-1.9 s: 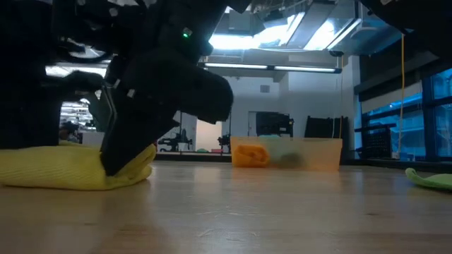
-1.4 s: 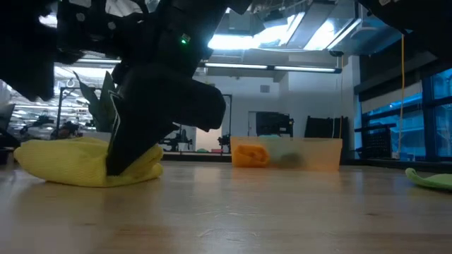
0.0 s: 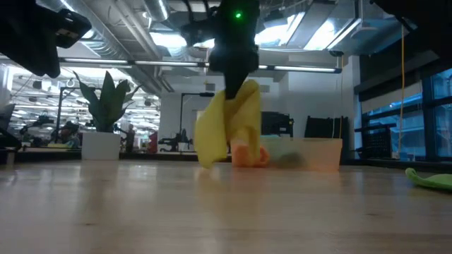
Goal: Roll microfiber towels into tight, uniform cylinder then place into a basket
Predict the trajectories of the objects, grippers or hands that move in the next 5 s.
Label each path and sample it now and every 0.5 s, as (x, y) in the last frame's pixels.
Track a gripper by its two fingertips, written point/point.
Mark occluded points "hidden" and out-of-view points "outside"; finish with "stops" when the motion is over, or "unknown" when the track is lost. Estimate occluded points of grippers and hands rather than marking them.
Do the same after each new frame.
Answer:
yellow microfiber towel: (227, 121) (257, 84) (307, 108) (305, 132) (303, 143) stops
robot's left gripper: (52, 75)/(42, 74) (78, 79)/(70, 79) (107, 78)/(102, 78) (121, 84)/(117, 84) (121, 85)/(117, 85) (121, 85)/(117, 85) (121, 85)/(117, 85) (116, 83)/(112, 84) (99, 82)/(95, 82) (98, 81)/(93, 82) (103, 80)/(98, 80)
robot's right gripper: (230, 100)/(231, 99) (256, 56)/(256, 56) (311, 84)/(311, 84) (289, 116)/(289, 115) (289, 139)/(289, 138) (288, 143)/(288, 142) (280, 126)/(284, 120) (282, 98)/(288, 95) (304, 92)/(314, 92) (312, 89)/(330, 93) (302, 89)/(320, 87)

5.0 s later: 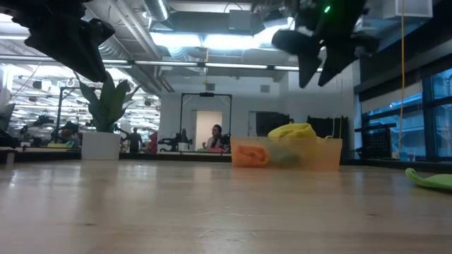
yellow microfiber towel: (302, 143) (303, 143) (303, 144) (303, 146) (303, 146) (298, 141) (268, 95) (208, 71) (172, 118) (159, 132) (151, 143)
robot's left gripper: (103, 80)/(98, 80) (105, 81)/(100, 81) (104, 82)/(100, 82) (104, 82)/(99, 82) (104, 82)/(99, 82) (103, 82)/(98, 83) (103, 83)/(98, 83) (87, 94)/(82, 94) (77, 91)/(71, 91) stops
robot's right gripper: (302, 89)/(320, 87) (299, 120)/(313, 117) (291, 122)/(305, 122) (293, 136)/(307, 135) (294, 138)/(305, 137) (300, 133)/(300, 133) (265, 69)/(265, 69) (222, 26)/(222, 26) (188, 80)/(188, 81) (181, 82)/(184, 83) (170, 73)/(177, 78)

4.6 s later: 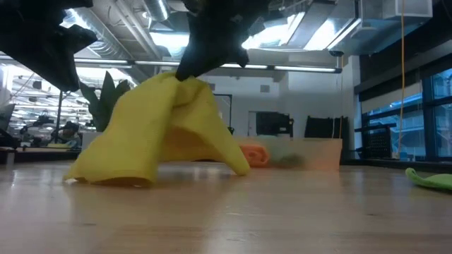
yellow microfiber towel: (157, 133) (149, 146) (141, 159) (141, 159) (141, 159) (141, 159) (141, 159) (142, 159) (142, 159) (127, 147) (114, 129)
robot's left gripper: (73, 90)/(67, 90) (75, 88)/(69, 88) (46, 118)/(34, 118) (35, 73)/(19, 69) (6, 128)/outside outside (36, 157)/(17, 162) (38, 180)/(19, 186) (32, 178)/(31, 179) (54, 87)/(54, 87) (101, 29)/(101, 29)
robot's right gripper: (178, 79)/(180, 81) (172, 74)/(179, 80) (176, 78)/(184, 84) (178, 80)/(186, 85) (189, 87)/(196, 91) (189, 86)/(196, 91) (189, 86)/(196, 90) (189, 86)/(196, 90) (189, 86)/(196, 90) (189, 86)/(196, 90) (186, 84)/(193, 88)

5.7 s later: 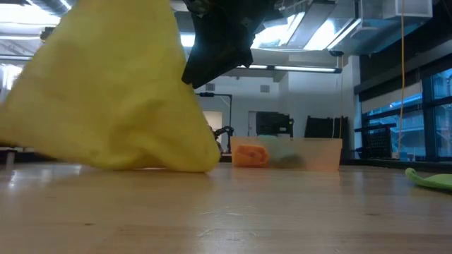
yellow microfiber towel: (116, 94) (150, 94) (144, 107) (138, 121) (132, 134) (130, 131) (129, 128) (130, 119) (124, 121) (141, 117) (144, 118)
robot's left gripper: outside outside outside outside (87, 41)/(87, 41) (61, 48)/(61, 48) (86, 18)/(86, 18) outside outside outside outside
robot's right gripper: (184, 83)/(191, 87) (168, 100)/(173, 102) (157, 91)/(164, 90) (170, 104)/(176, 101) (181, 77)/(185, 77) (150, 68)/(159, 71) (113, 66)/(126, 65) (117, 70)/(133, 69) (118, 64)/(134, 64) (128, 59)/(146, 61) (139, 76)/(157, 78)

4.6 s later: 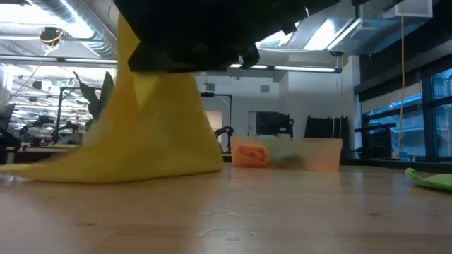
yellow microfiber towel: (145, 117) (144, 119) (141, 117) (139, 115) (137, 114) (136, 114) (135, 113) (134, 113) (133, 111) (131, 108) (122, 100)
robot's left gripper: outside outside (25, 19)/(25, 19) outside outside outside (18, 154)/outside (15, 166)/outside (13, 173)/outside (3, 176)/(3, 176) outside
robot's right gripper: (131, 66)/(149, 69) (140, 76)/(156, 78) (147, 77)/(148, 77) (147, 64)/(148, 64) (147, 66)/(148, 66) (144, 66)/(145, 66) (141, 66)/(142, 66) (141, 66)/(142, 66) (141, 66)/(142, 66) (126, 26)/(128, 26) outside

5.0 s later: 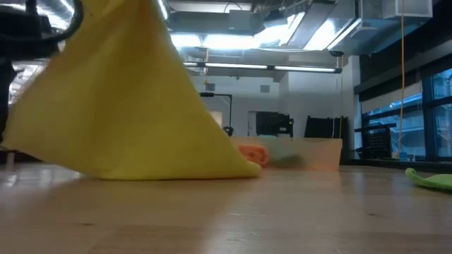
yellow microfiber towel: (122, 100) (114, 95) (107, 95) (114, 95) (117, 92) (104, 95) (94, 101) (86, 111) (83, 114) stops
robot's left gripper: outside (11, 95)/(11, 95) (42, 40)/(42, 40) (28, 40)/(27, 40) (33, 13)/(33, 13) outside outside outside outside outside outside
robot's right gripper: outside outside outside outside outside (210, 82)/(227, 86) (247, 112)/(257, 113) (278, 92)/(278, 93) (159, 9)/(168, 17) outside/(108, 16) (94, 23)/(103, 32)

